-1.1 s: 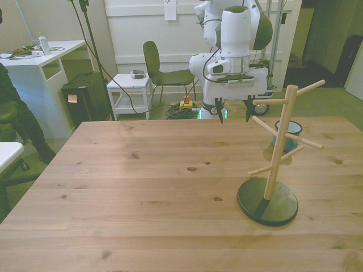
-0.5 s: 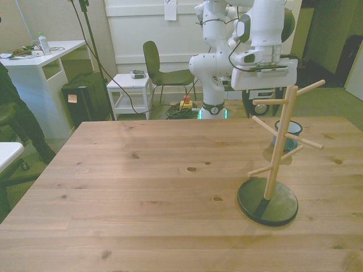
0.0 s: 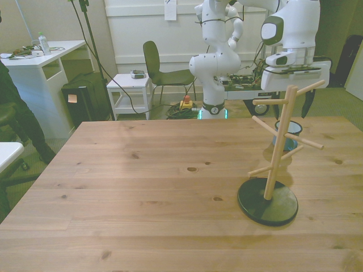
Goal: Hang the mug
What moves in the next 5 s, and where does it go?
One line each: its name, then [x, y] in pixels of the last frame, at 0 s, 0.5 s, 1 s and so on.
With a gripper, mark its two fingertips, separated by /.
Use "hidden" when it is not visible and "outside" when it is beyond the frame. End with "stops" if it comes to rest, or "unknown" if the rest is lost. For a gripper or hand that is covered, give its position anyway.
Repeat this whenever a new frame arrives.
blue enamel mug: [287, 136] [287, 136] [288, 137] [290, 137] [292, 138] [295, 139] [298, 140] [297, 137] [296, 132] [294, 116] [293, 94]
robot gripper: [277, 120]/[303, 118] [290, 127]/[316, 126] [294, 134]/[320, 133] [297, 141]/[323, 140] [299, 141]/[320, 141] [302, 142]/[316, 141] [307, 142]/[310, 142] [306, 138]/[309, 138] [305, 132]/[309, 132] [305, 115]/[309, 114] [304, 89]/[310, 88]

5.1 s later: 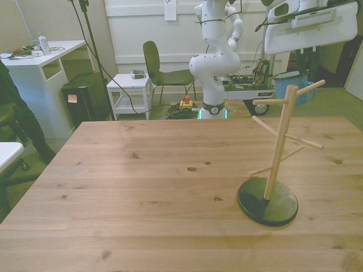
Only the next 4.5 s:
blue enamel mug: [293, 89] [290, 79] [294, 75] [301, 75] [309, 74] [310, 76] [298, 81] [299, 92] [299, 104] [299, 110]
robot gripper: [303, 83]/[310, 82] [301, 71]/[307, 70] [305, 66]/[311, 65] [312, 66]/[319, 64] [320, 65]/[327, 64] [322, 66]/[329, 65] [311, 73]/[318, 72] [304, 79]/[314, 78] [297, 86]/[309, 84] [292, 90]/[307, 87]

